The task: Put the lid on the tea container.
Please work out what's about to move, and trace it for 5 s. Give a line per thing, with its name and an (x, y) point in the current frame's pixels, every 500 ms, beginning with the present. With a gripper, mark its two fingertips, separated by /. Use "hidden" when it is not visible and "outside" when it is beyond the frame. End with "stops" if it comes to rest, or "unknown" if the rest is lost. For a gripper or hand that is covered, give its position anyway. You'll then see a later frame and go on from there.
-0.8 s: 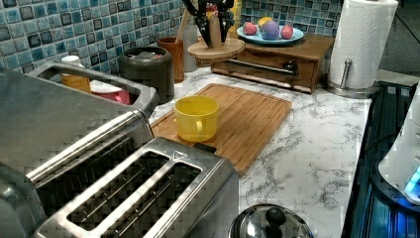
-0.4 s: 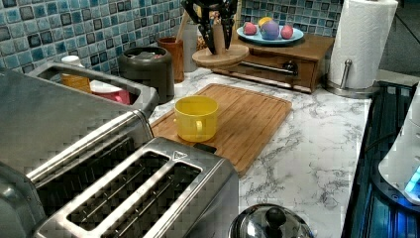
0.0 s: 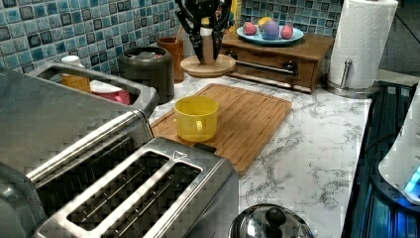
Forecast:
round wooden lid with handle: (208, 61) (196, 61) (190, 57) (181, 49) (161, 26) (151, 11) (147, 22) (151, 39) (149, 43) stops
black robot gripper: (201, 60)/(215, 59) (190, 61)/(204, 60) (184, 57)/(198, 56) (176, 51)/(189, 49) (156, 26)/(169, 26) (145, 11)/(159, 12) (141, 22)/(154, 20) (144, 39)/(158, 37) (143, 43)/(156, 41) stops

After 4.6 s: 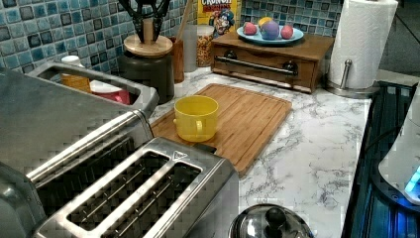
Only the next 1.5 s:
black robot gripper: (142, 42)/(156, 41) (139, 43)/(158, 41) (136, 44)/(161, 42) (133, 45)/(164, 42)

